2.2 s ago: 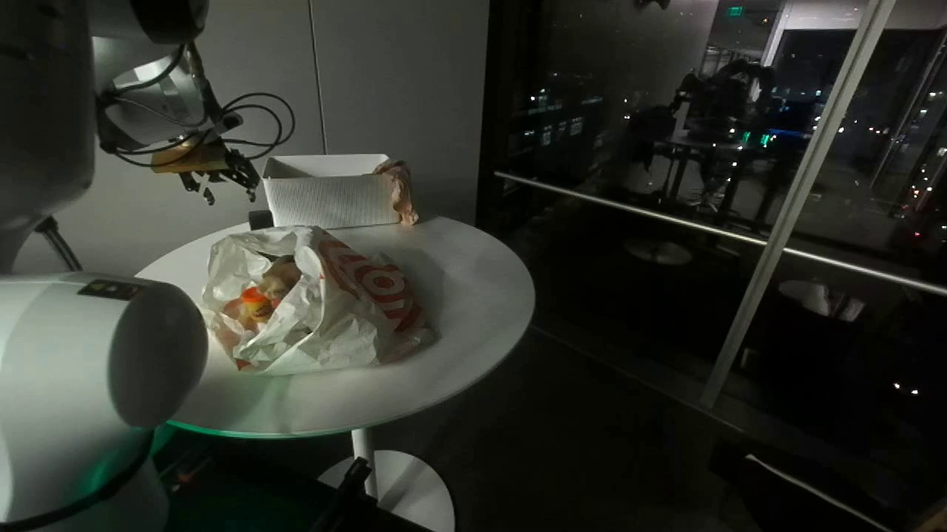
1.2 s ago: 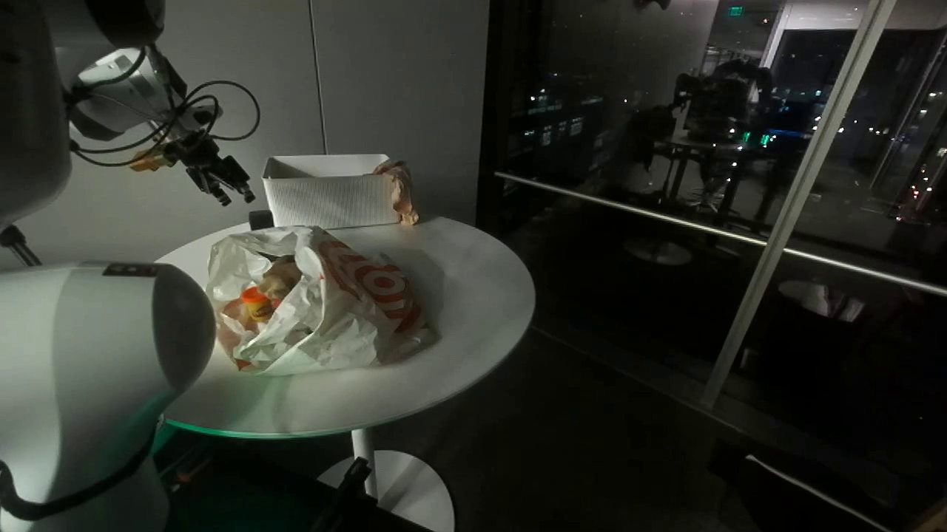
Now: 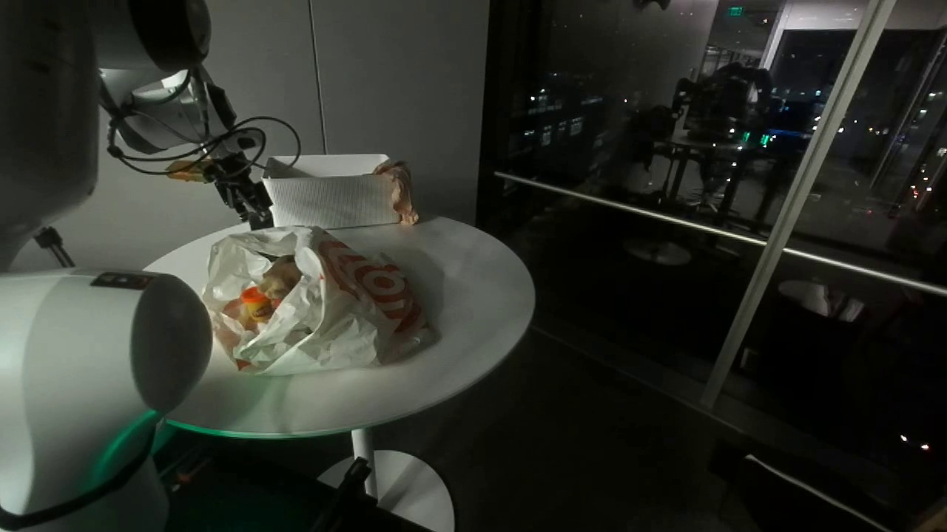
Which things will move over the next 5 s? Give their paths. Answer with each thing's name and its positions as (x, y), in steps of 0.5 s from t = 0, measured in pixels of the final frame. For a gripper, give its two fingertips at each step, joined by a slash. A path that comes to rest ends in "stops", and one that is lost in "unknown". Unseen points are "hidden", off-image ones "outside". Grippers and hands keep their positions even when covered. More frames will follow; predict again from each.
black rectangular box: (262, 232) (260, 228) (256, 222) (247, 201) (233, 194) (223, 225) (262, 264) (291, 291) (300, 297) stops
gripper: (269, 224)/(249, 220) (264, 225)/(255, 223) (252, 213)/(243, 212) (241, 189)/(233, 189) (226, 168)/(219, 167) (206, 222)/(196, 219) (256, 287)/(245, 288) (306, 292)/(296, 298) (299, 275)/(272, 289) (261, 239)/(219, 247) (222, 219)/(173, 225)

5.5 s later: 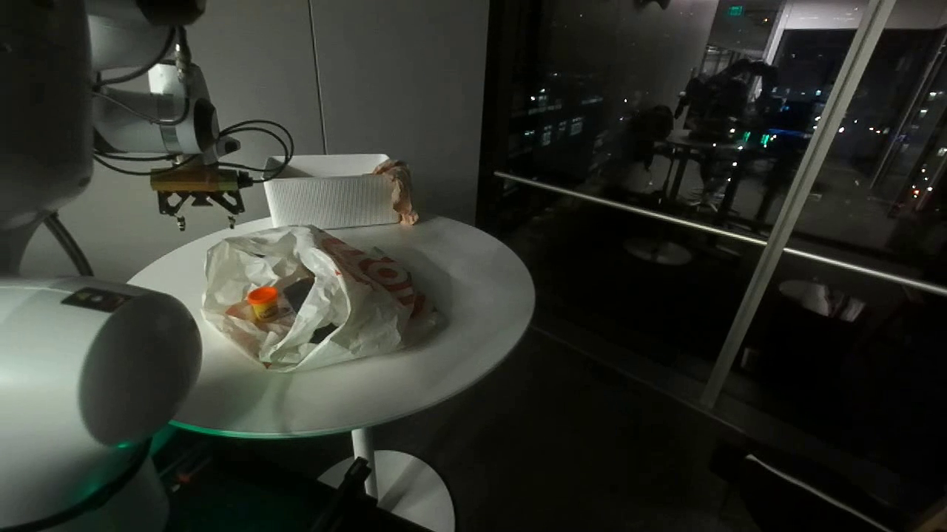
gripper: (231, 227)/(187, 229) (250, 247)/(210, 245) (249, 254)/(212, 247) (250, 253)/(221, 250) (245, 251)/(231, 250) (251, 253)/(226, 252) (243, 250)/(207, 247) (245, 262)/(207, 261) (244, 266)/(211, 267) (243, 263)/(218, 264) (250, 249)/(230, 250)

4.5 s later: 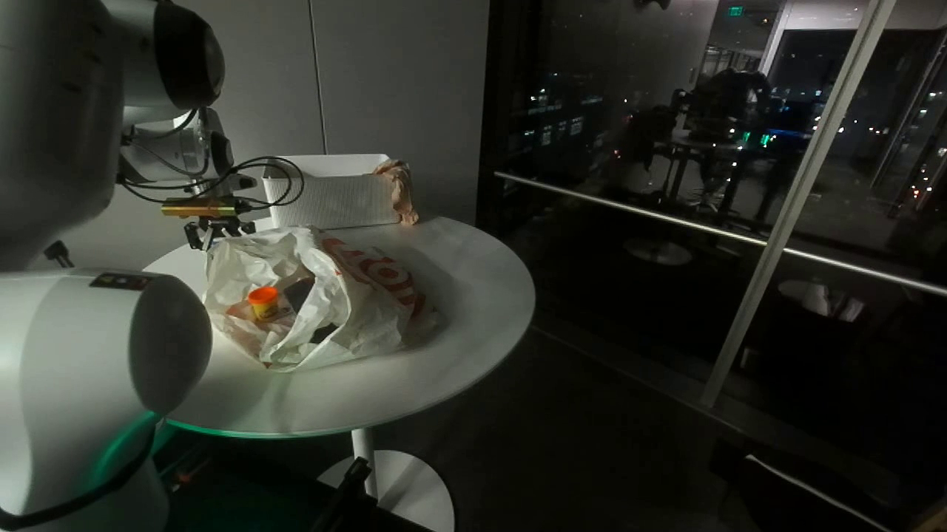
blue toy: hidden hidden (234, 231) (220, 207) (207, 201) (241, 235) (275, 269) (294, 286) stops
gripper: (243, 263)/(217, 264) (250, 250)/(229, 251) (249, 241)/(229, 241) (229, 208)/(207, 208) (213, 210)/(190, 207) (251, 264)/(231, 261) (305, 291)/(289, 292) (302, 279)/(271, 282) (271, 277)/(230, 286) (268, 283)/(218, 293) (227, 301)/(172, 310)

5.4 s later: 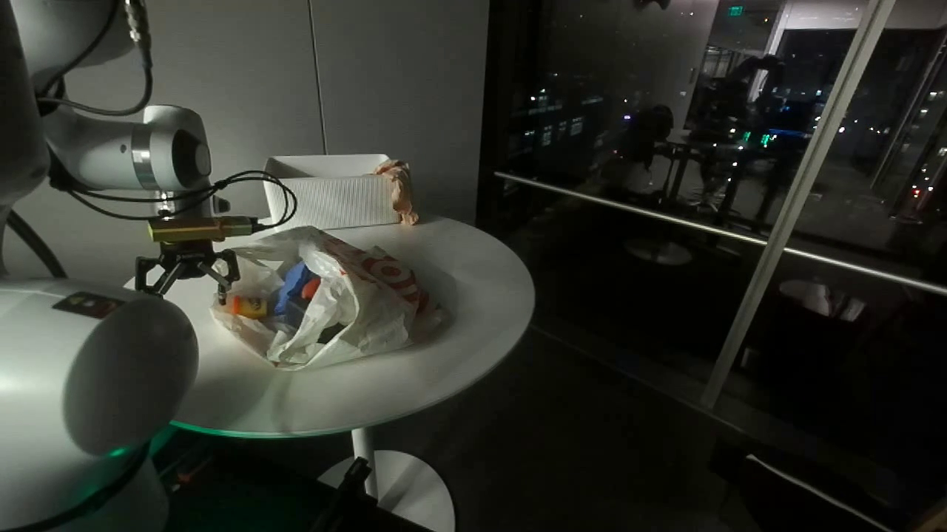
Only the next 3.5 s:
white plastic bag with red print: (321, 299) (323, 301) (327, 303) (322, 301) (317, 300) (301, 301) (285, 302) (271, 303)
blue toy: (294, 287) (296, 287) (300, 287) (295, 286) (290, 285) (274, 289) (259, 292) (244, 296)
yellow tub with orange lid: (247, 306) (254, 307) (263, 312) (259, 310) (254, 307) (236, 307) (218, 306) (201, 306)
gripper: (222, 304)/(167, 314) (240, 313)/(187, 323) (243, 333)/(206, 339) (226, 328)/(218, 329) (209, 310)/(202, 310) (197, 269)/(190, 270) (182, 245)/(176, 246) (187, 239)/(179, 240)

